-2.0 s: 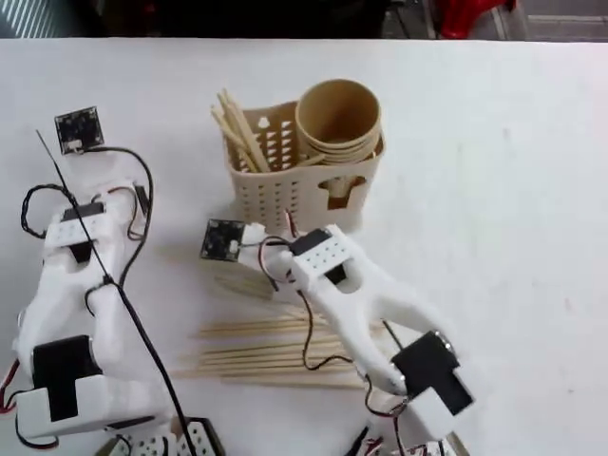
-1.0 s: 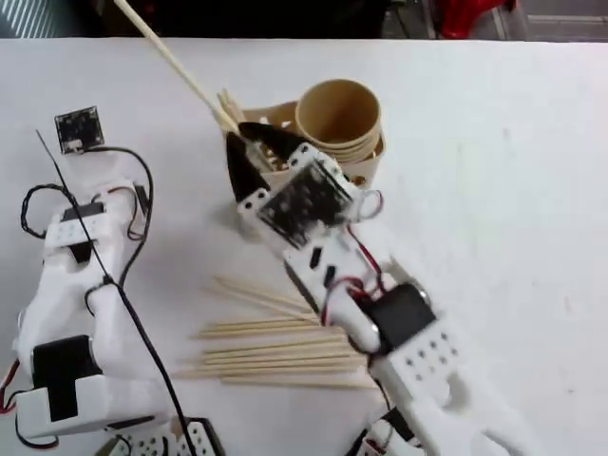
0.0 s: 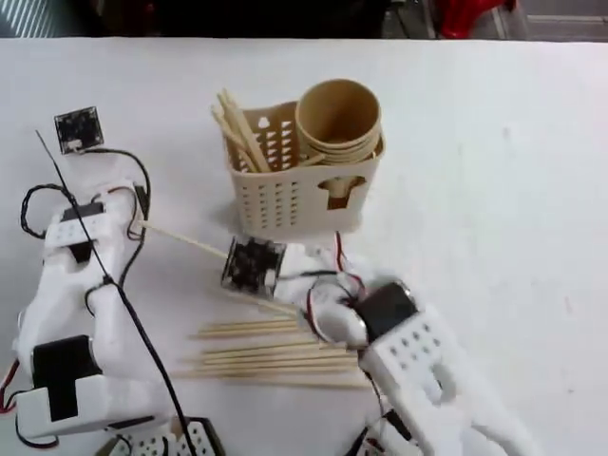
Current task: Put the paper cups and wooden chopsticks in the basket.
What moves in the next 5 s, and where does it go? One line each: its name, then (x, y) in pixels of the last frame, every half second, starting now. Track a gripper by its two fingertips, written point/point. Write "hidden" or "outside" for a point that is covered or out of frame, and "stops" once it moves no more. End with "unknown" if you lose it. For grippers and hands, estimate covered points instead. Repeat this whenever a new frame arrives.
wooden chopstick: (224, 256) (251, 268) (277, 281) (283, 286) (283, 286) (260, 249) (232, 151) (218, 78) (225, 85) (239, 123) (248, 145)
left gripper: (103, 195)/(116, 193) (103, 195)/(116, 193) (103, 195)/(116, 193) (103, 195)/(116, 193) (107, 194)/(121, 192) (107, 194)/(121, 192) (107, 194)/(121, 192) (107, 194)/(121, 192) (107, 194)/(121, 192) (107, 194)/(121, 192) (121, 201)/(133, 205)
right gripper: (280, 282)/(284, 274) (283, 287)/(288, 275) (286, 293)/(293, 277) (270, 288)/(276, 274) (271, 285)/(275, 277) (263, 256)/(268, 248) (232, 161)/(242, 153) (221, 94)/(231, 87) (237, 110)/(248, 102) (277, 182)/(291, 171) (329, 247)/(344, 236)

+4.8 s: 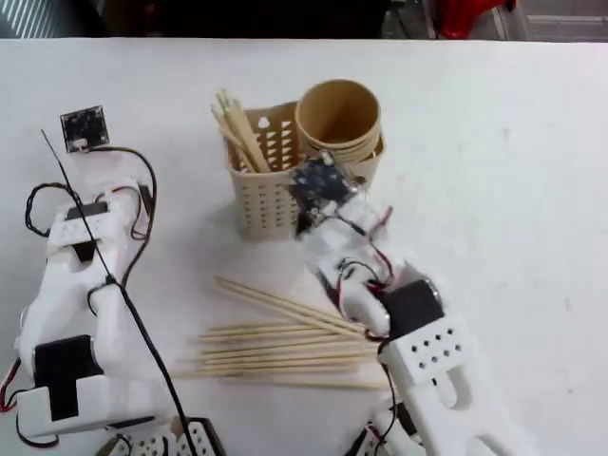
wooden chopstick: (297, 304) (297, 304) (297, 304) (297, 304) (297, 304) (297, 299) (299, 283) (297, 274) (275, 262) (274, 171) (279, 62)
wooden chopstick: (300, 309) (300, 309) (300, 309) (300, 309) (300, 309) (299, 303) (300, 287) (298, 274) (297, 269) stops
wooden chopstick: (283, 311) (283, 311) (283, 311) (283, 311) (283, 311) (281, 308) (281, 291) (280, 283) stops
left gripper: (107, 194)/(121, 192) (141, 212)/(151, 225) (178, 254)/(181, 277) (223, 281)/(225, 304) (257, 297)/(258, 319) (270, 296)/(272, 312) (264, 286)/(268, 296) (262, 280)/(265, 288) (255, 265)/(257, 272) (255, 181)/(261, 188) (275, 64)/(286, 68)
right gripper: (300, 225)/(316, 213) (371, 279)/(385, 270) (410, 294)/(425, 289) (410, 294)/(425, 289) (410, 294)/(425, 289) (410, 294)/(425, 289) (410, 294)/(425, 289) (419, 294)/(434, 290) stops

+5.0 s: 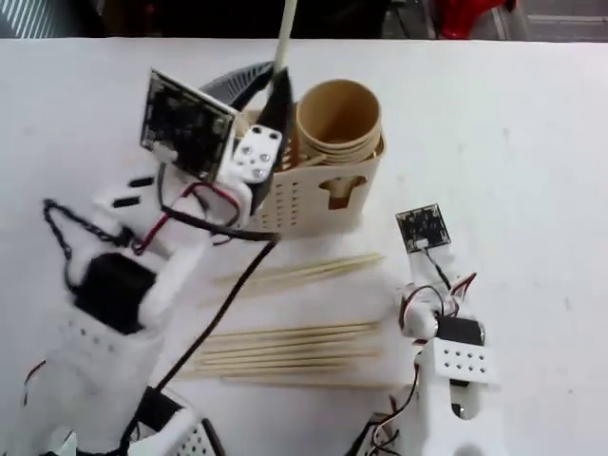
wooden chopstick: (279, 62) (271, 64) (264, 73) (261, 103) (257, 134) (256, 150) stops
wooden chopstick: (297, 269) (297, 269) (297, 269) (297, 269) (297, 269) (297, 269) (295, 268) (288, 265) (278, 278) (274, 297) (274, 297)
wooden chopstick: (280, 285) (280, 285) (280, 285) (280, 285) (280, 285) (280, 285) (280, 281) (276, 277) (272, 293) (272, 317) (272, 317)
left gripper: (275, 64)/(286, 68) (267, 67)/(284, 72) (260, 86)/(281, 90) (262, 162)/(276, 172) (263, 238)/(271, 254) (254, 274)/(260, 294) (249, 270)/(255, 289) (248, 269)/(253, 287) (243, 285)/(246, 302) (237, 299)/(240, 318) (249, 294)/(254, 309)

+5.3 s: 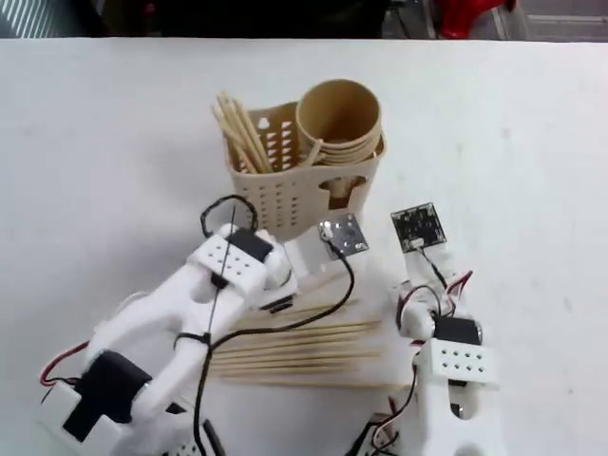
wooden chopstick: (274, 297) (274, 278) (276, 229) (282, 136) (273, 136) (260, 158) (252, 173) (252, 178) stops
wooden chopstick: (272, 317) (272, 317) (272, 317) (272, 317) (272, 317) (272, 317) (272, 317) (272, 317) (271, 312) (271, 300) (270, 288)
left gripper: (268, 294)/(273, 304) (266, 277)/(270, 284) (264, 234)/(268, 241) (260, 155)/(267, 160) (258, 114)/(269, 119) (256, 82)/(272, 87) (231, 99)/(250, 106) (219, 229)/(234, 242) (255, 276)/(263, 292) (257, 279)/(264, 291) (260, 281)/(264, 290)

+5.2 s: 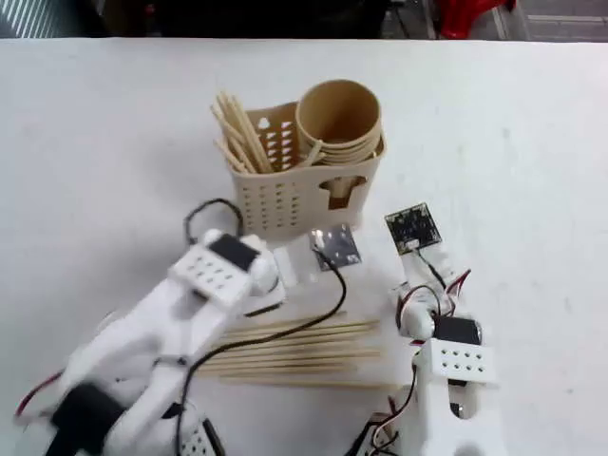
wooden chopstick: (270, 283) (271, 204) (272, 125) (273, 65) (285, 88) (293, 99) stops
left gripper: (261, 282)/(264, 290) (264, 199)/(270, 205) (267, 117)/(276, 119) (269, 54)/(281, 55) (245, 71)/(262, 74) (238, 191)/(252, 204) (245, 307)/(248, 326) (250, 347)/(246, 367) (259, 361)/(251, 379) (260, 360)/(255, 378) (259, 355)/(256, 373)

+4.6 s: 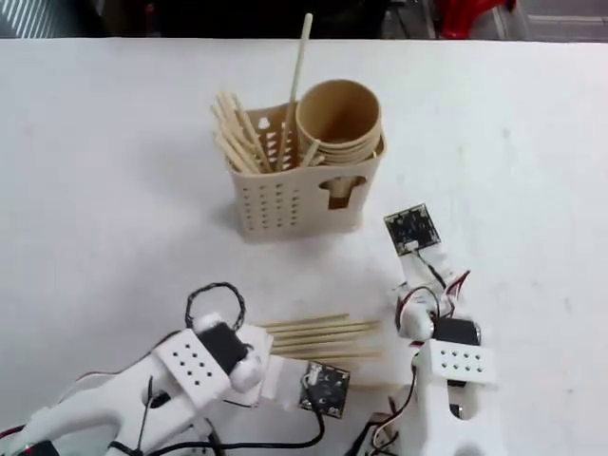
wooden chopstick: (289, 330) (289, 330) (289, 324) (289, 321) (289, 320) (289, 317) stops
wooden chopstick: (285, 345) (285, 345) (283, 335) (282, 332) (282, 330) (280, 323) stops
wooden chopstick: (268, 352) (268, 352) (269, 344) (270, 341) (271, 339) (274, 329) stops
wooden chopstick: (293, 358) (293, 358) (293, 351) (293, 348) (293, 345) (293, 335) stops
wooden chopstick: (262, 371) (262, 371) (262, 371) (263, 371) (265, 363) (269, 345) (259, 371) (255, 382) (255, 382) (255, 382) (257, 374)
wooden chopstick: (312, 383) (312, 383) (312, 383) (312, 383) (314, 375) (324, 343) (323, 347) stops
left gripper: (260, 359)/(256, 377) (258, 353)/(256, 372) (260, 336)/(258, 353) (259, 355)/(253, 371) (261, 352)/(256, 367) (260, 307)/(259, 322) (241, 310)/(238, 329) (226, 334)/(221, 353) (226, 359)/(219, 376) (230, 359)/(225, 374) (233, 358)/(229, 366)

